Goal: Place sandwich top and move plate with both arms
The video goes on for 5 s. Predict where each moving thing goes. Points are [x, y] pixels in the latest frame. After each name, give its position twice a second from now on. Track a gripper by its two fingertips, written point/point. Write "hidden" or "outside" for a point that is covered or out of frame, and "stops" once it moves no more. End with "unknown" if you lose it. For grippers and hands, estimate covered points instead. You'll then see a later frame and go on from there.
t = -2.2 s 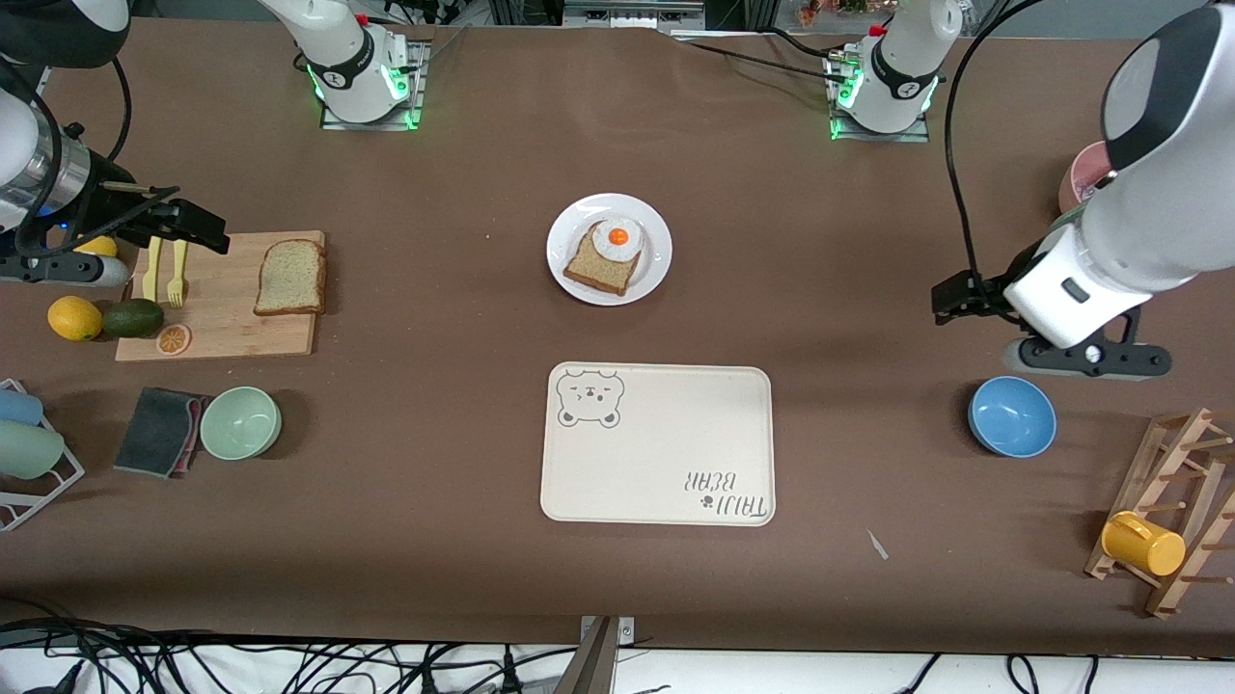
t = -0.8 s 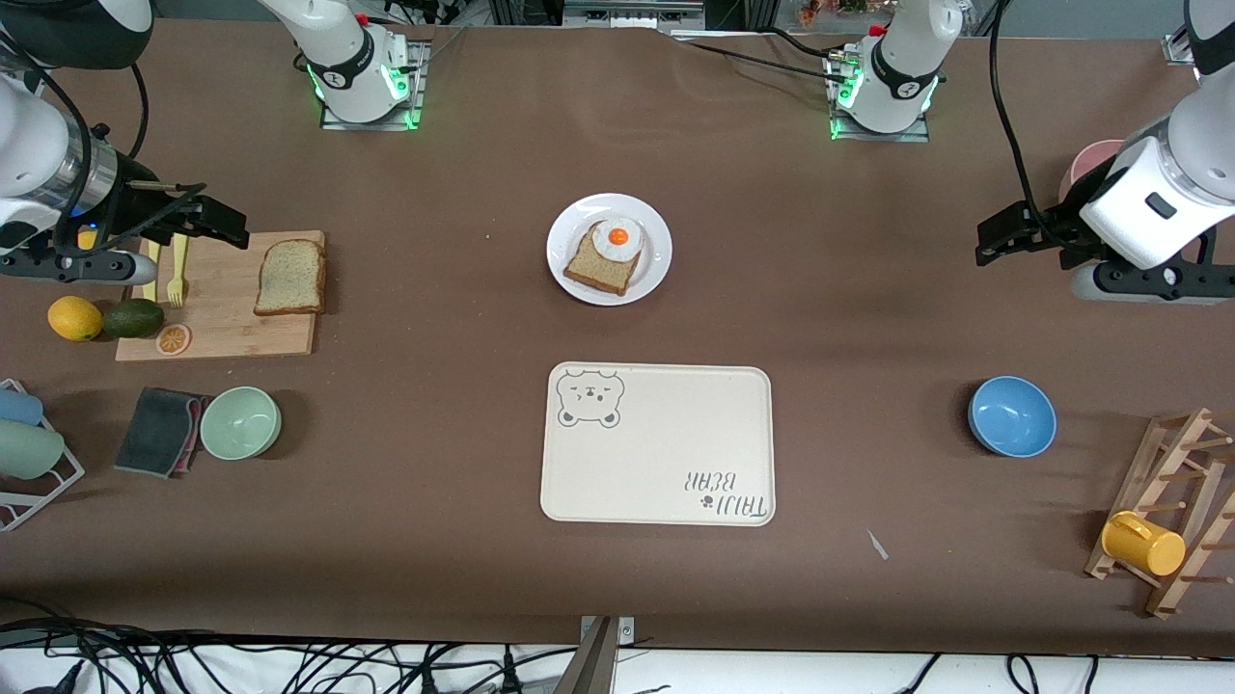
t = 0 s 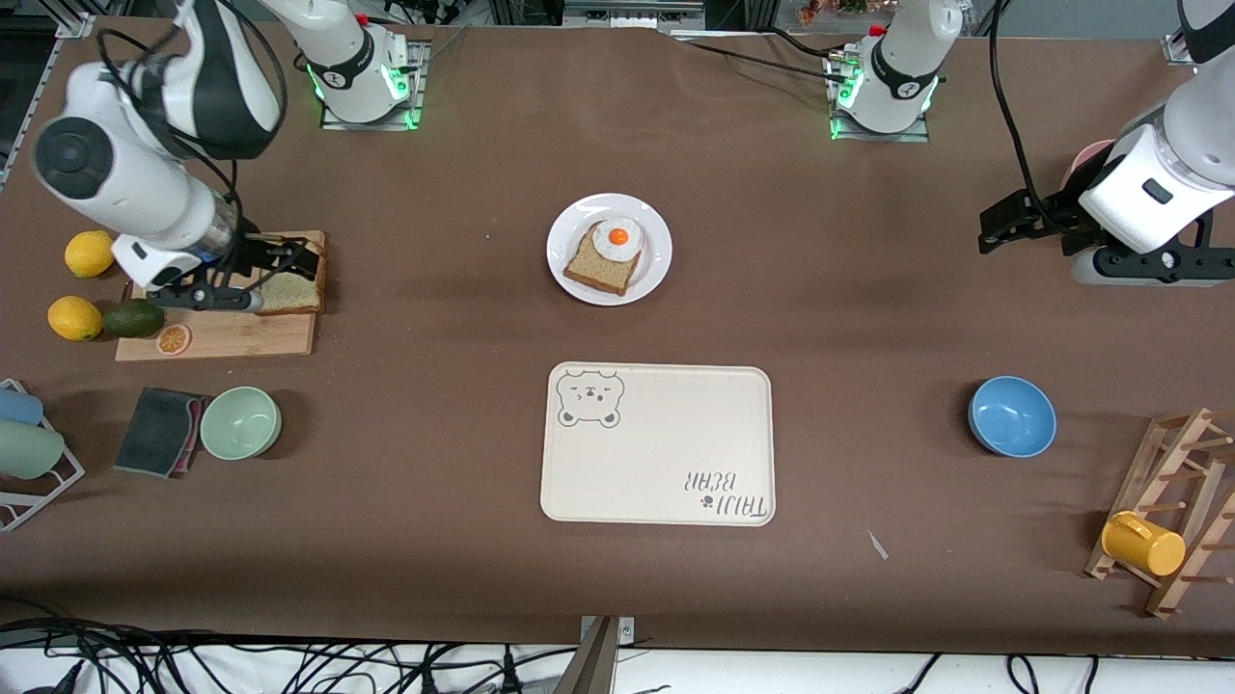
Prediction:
plain bread slice: [289, 278] [289, 278] [289, 278] [289, 278] [289, 278] [302, 282] [348, 295] [454, 269] [545, 248] [585, 239] [603, 238]
robot's right gripper: [250, 271]/[309, 275] [274, 263]/[332, 272] [287, 266]/[341, 272] [292, 269]/[337, 272] [300, 269]/[331, 272] [305, 275]/[315, 276] [362, 267]/[370, 268] [472, 242]/[479, 244] [586, 222]/[593, 223] [612, 222]/[618, 224] [604, 208]/[632, 216]

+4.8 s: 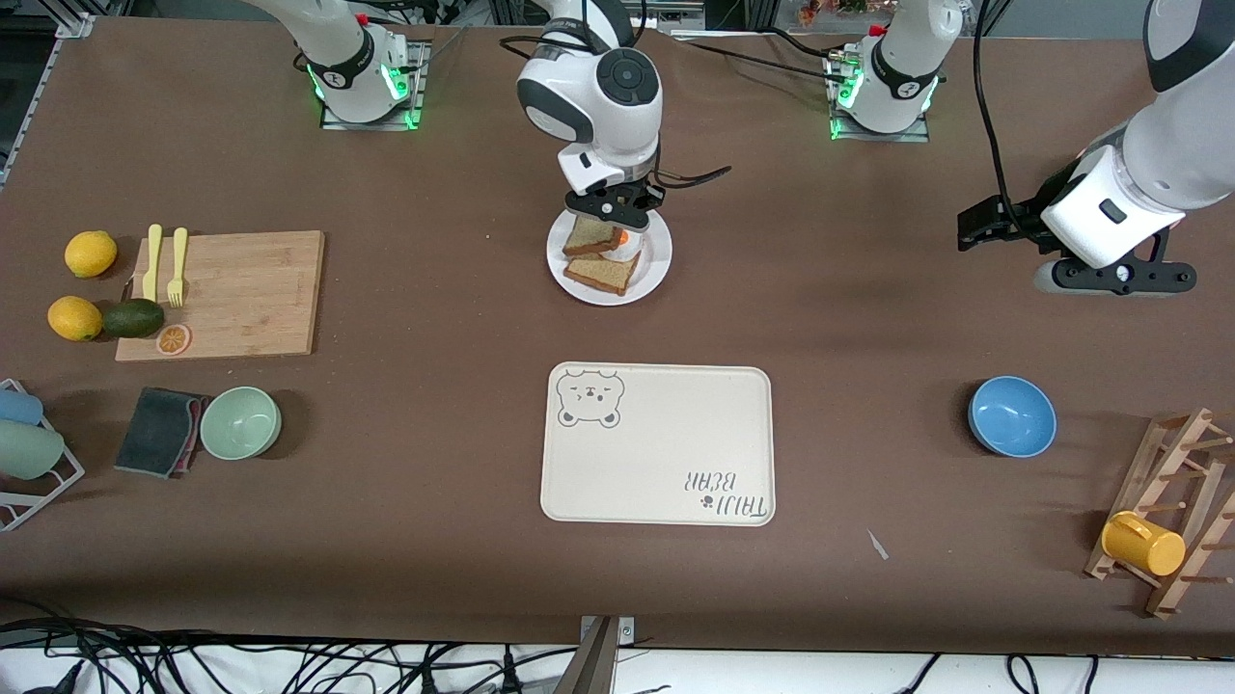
plain bread slice: [592, 233] [615, 243] stops
robot's left gripper: [962, 242]/[1036, 246] [962, 242]/[1036, 246] [959, 243]/[1032, 247] [889, 231]/[947, 240] [807, 268]/[843, 282] [753, 264]/[769, 284] [713, 259]/[716, 283] [676, 249]/[679, 270] [671, 250]/[675, 268] [668, 260]/[673, 274] [663, 264]/[666, 272]
robot's right gripper: [615, 209]/[626, 213] [592, 215]/[635, 228] [535, 247]/[592, 261] [389, 240]/[453, 252] [222, 237]/[290, 246] [116, 223]/[189, 236] [106, 216]/[180, 230] [119, 220]/[193, 232] stops

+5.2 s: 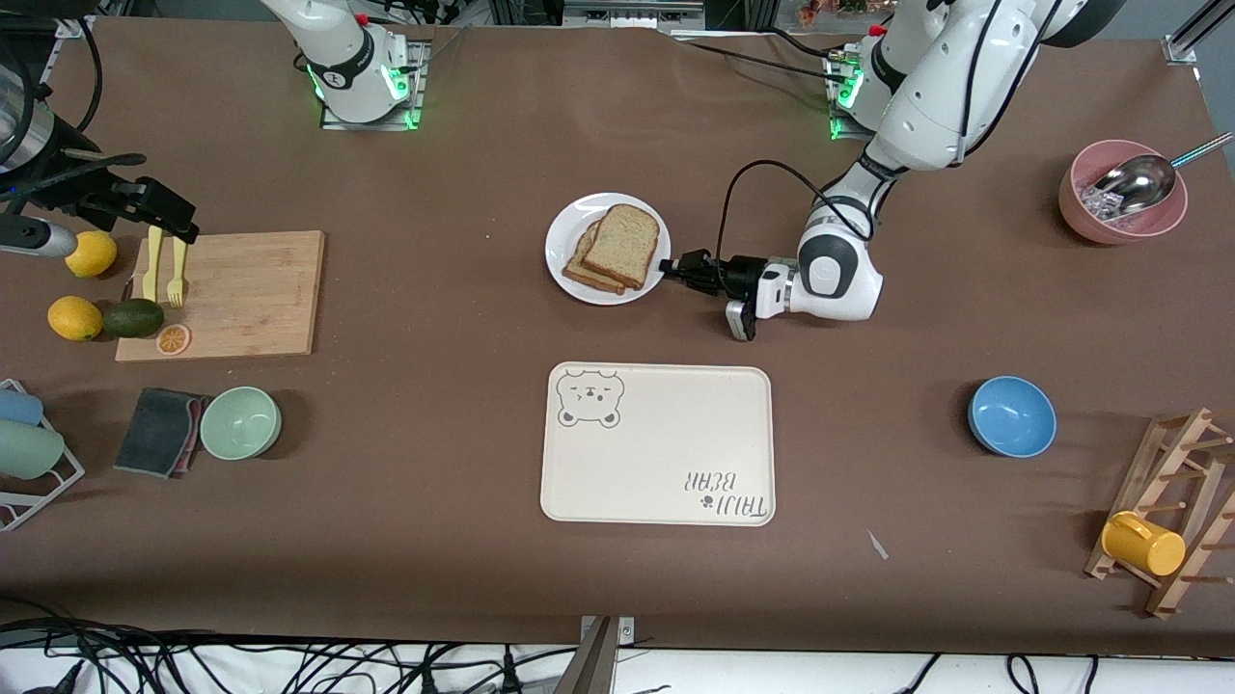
plain bread slice: [621, 247] [621, 251] [621, 254] [621, 258] [618, 314] [637, 376] [656, 417] [657, 429] stops
white round plate: [608, 249] [607, 252] [605, 255] [604, 258] [597, 318] [616, 381] [637, 423] [638, 434] stops
bread slice with egg: [600, 260] [599, 263] [599, 267] [598, 270] [594, 329] [614, 392] [636, 432] [638, 442] stops
robot's left gripper: [660, 265]/[662, 269] [657, 266]/[659, 270] [658, 268]/[659, 269] [656, 274]/[657, 276] [656, 331]/[656, 332] [684, 390]/[685, 391] [698, 431]/[699, 432] [698, 436]/[699, 437] [707, 444]/[722, 450] [745, 444]/[776, 462] [809, 429]/[848, 459]

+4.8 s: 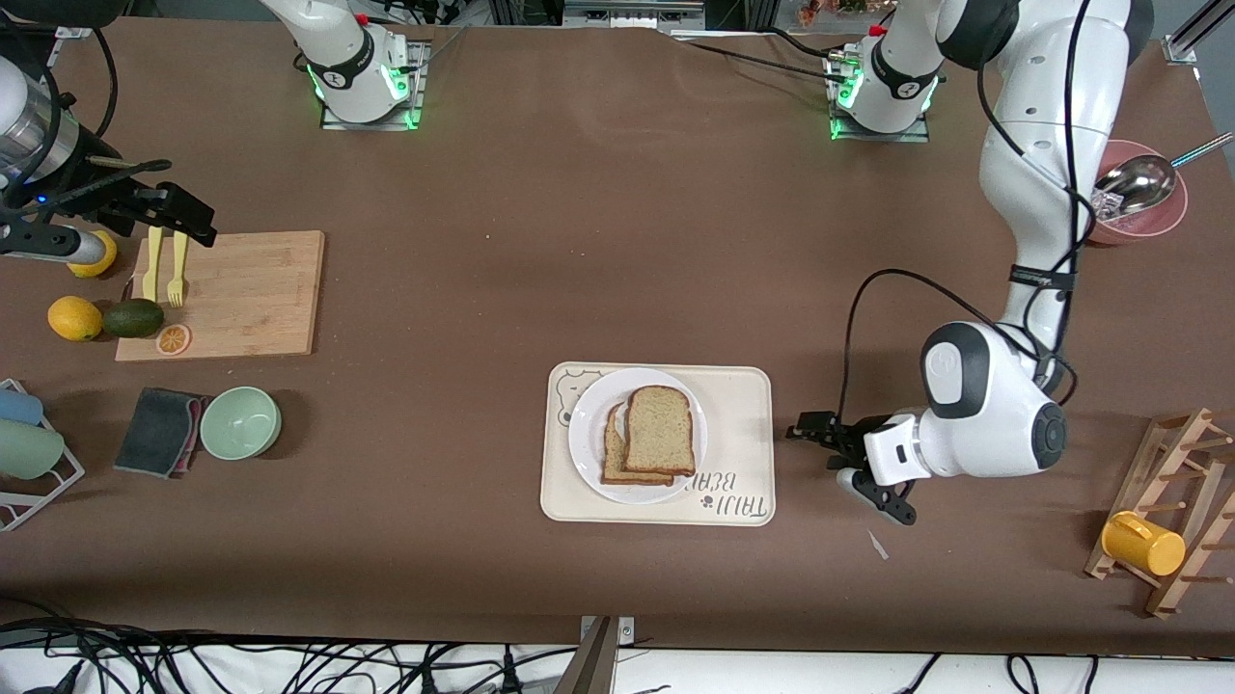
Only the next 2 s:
robot's left gripper: [787, 433]/[824, 460] [868, 415]/[912, 449] [944, 363]/[1005, 385] [1011, 301]/[1088, 320] [1016, 252]/[1097, 265]

